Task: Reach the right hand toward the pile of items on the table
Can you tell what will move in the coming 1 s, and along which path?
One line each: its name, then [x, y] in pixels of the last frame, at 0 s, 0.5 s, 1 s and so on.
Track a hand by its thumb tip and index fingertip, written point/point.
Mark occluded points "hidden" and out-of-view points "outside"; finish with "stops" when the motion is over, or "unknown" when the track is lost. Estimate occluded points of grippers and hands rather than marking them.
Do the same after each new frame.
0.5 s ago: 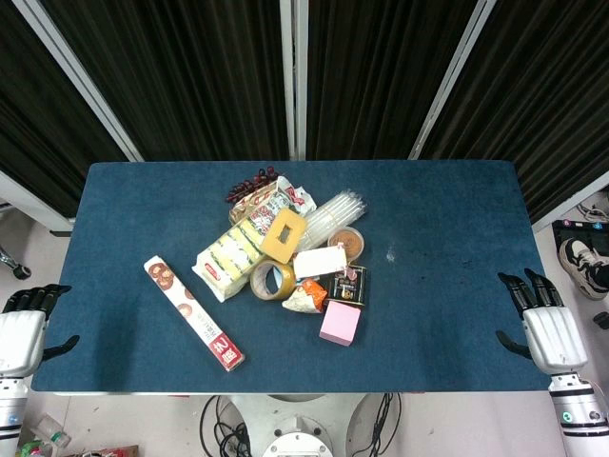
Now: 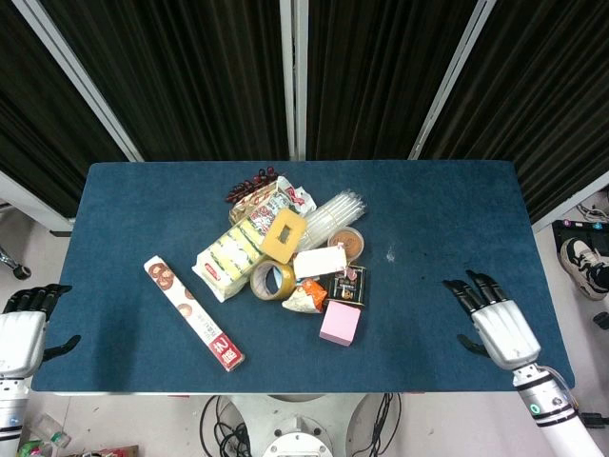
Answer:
left robot hand: [79, 337]/[71, 288] [74, 339]/[64, 290] [71, 342]/[60, 292]
right robot hand: [458, 336]/[443, 282] [345, 331]/[328, 313] [327, 330]/[315, 322]

